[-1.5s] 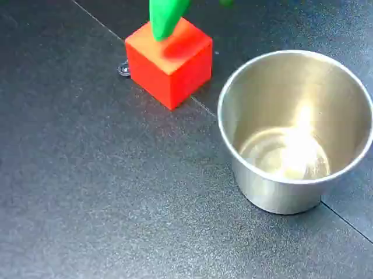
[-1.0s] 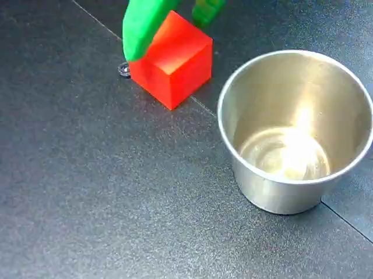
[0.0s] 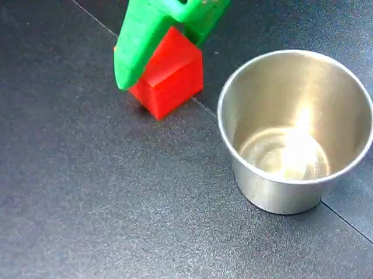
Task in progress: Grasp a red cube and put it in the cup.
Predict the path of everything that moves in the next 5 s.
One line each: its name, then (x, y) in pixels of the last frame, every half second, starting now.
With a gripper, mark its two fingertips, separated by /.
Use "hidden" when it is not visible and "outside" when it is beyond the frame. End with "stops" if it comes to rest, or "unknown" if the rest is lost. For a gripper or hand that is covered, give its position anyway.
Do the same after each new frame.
red cube: (159, 70) (159, 65) (159, 59) (166, 22) (218, 7) (266, 13) (311, 39) (295, 72) (284, 84) (291, 83) (301, 81)
green gripper: (122, 88)/(184, 51) (127, 81)/(185, 47) (132, 74)/(186, 42) (141, 30)/(193, 8) (200, 10)/(244, 3) (255, 18)/(290, 8) (306, 53)/(332, 23) (288, 92)/(318, 51) (275, 105)/(308, 63) (280, 103)/(317, 62) (287, 100)/(328, 61)

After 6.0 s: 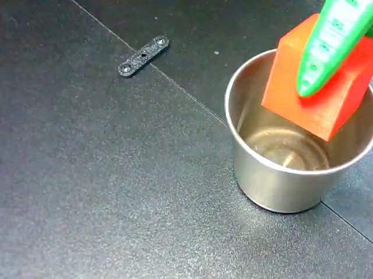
red cube: (321, 76) (320, 76) (292, 128) (283, 145) stops
steel cup: (299, 127) (299, 127) (292, 131) stops
green gripper: (304, 95)/(347, 56) (303, 95)/(346, 56) (294, 101)/(347, 56) (311, 93)/(368, 45) outside outside outside outside outside outside outside

